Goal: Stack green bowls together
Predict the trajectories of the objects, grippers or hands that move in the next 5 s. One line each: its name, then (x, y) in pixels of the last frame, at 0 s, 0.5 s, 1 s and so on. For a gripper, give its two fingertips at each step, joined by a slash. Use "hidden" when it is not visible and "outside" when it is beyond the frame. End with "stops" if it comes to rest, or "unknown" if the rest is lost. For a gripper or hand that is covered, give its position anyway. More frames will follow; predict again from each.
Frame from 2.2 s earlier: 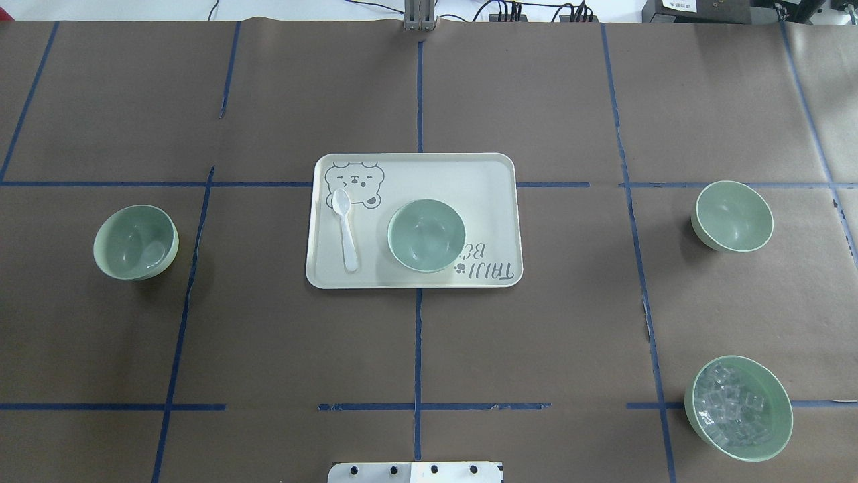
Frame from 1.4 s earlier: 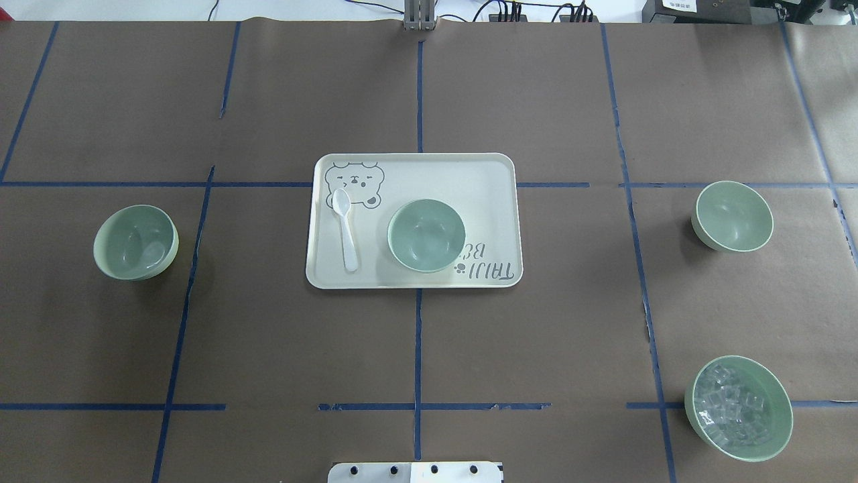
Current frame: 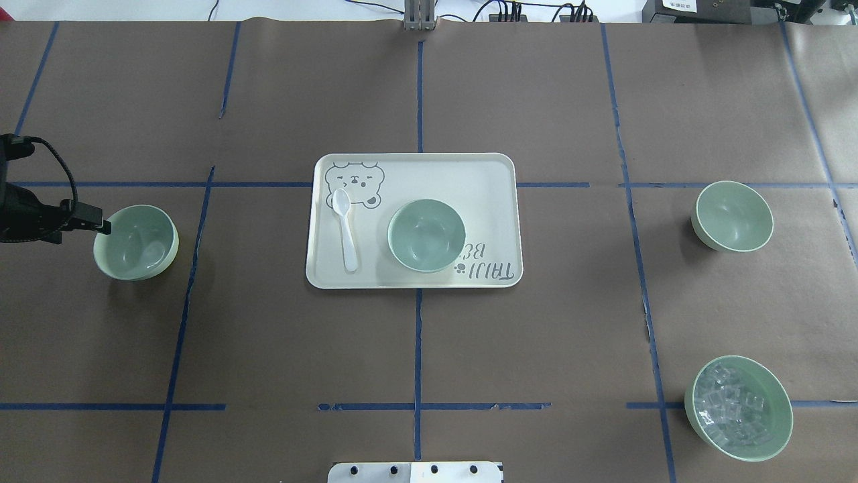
empty green bowl: (135, 243) (137, 243) (144, 240) (153, 231) (189, 206) (245, 198) (306, 202) (368, 205) (411, 219) (424, 224) (426, 226)
empty green bowl: (732, 216) (732, 216) (732, 216) (732, 216) (732, 216) (734, 210) (738, 202) (741, 194) (750, 168) (751, 161) (751, 158)
robot's left gripper: (71, 241)/(116, 234) (93, 250)/(126, 245) (112, 247)/(115, 246) (117, 239)/(119, 239) (149, 222)/(151, 221) (186, 200)/(188, 199) (238, 206)/(241, 205) (329, 227)/(331, 226) (375, 242)/(377, 240) (386, 244)/(388, 243) (391, 242)/(393, 241)
robot's right gripper: outside (827, 179)/outside (801, 194)/(850, 197) (782, 201)/(830, 202) (755, 205)/(800, 206) (741, 220)/(784, 218) (748, 223)/(761, 223) (760, 202)/(762, 203) (768, 176)/(770, 176) (768, 170)/(770, 170) (769, 168)/(771, 168)

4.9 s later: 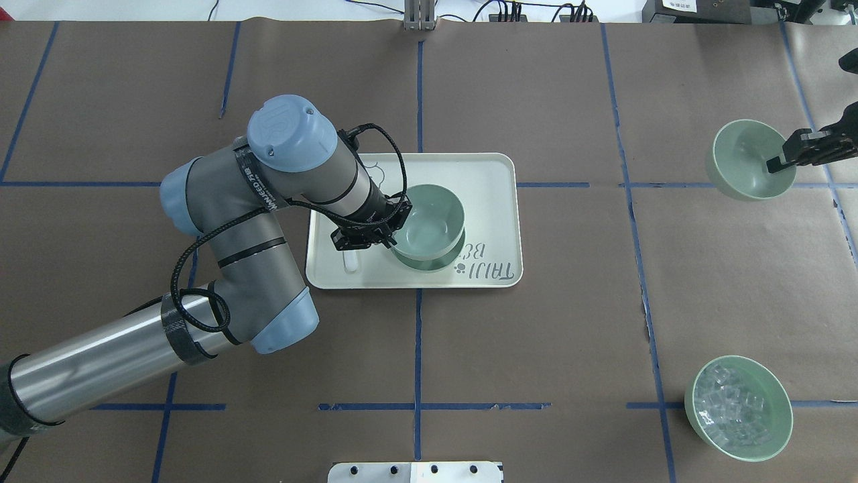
empty green bowl: (751, 160) (749, 152) (716, 132) (631, 129) (518, 169) (461, 194) (431, 211) (428, 225) stops
robot's left gripper: (390, 242)/(392, 241) (384, 243)/(400, 234) (351, 219)/(398, 193) (271, 175)/(328, 155) (183, 133)/(245, 117) (125, 119)/(190, 109) (113, 115)/(178, 106) (113, 115)/(178, 106) (97, 112)/(163, 106) outside/(59, 108) outside
robot's right gripper: (769, 169)/(771, 169) (769, 163)/(771, 164) (718, 136)/(720, 136) (600, 150)/(602, 151) (516, 188)/(519, 188) (471, 208)/(473, 208) (463, 216)/(466, 216) (446, 203)/(481, 208) (507, 174)/(559, 177) (643, 167)/(696, 159) (802, 160)/(851, 146)

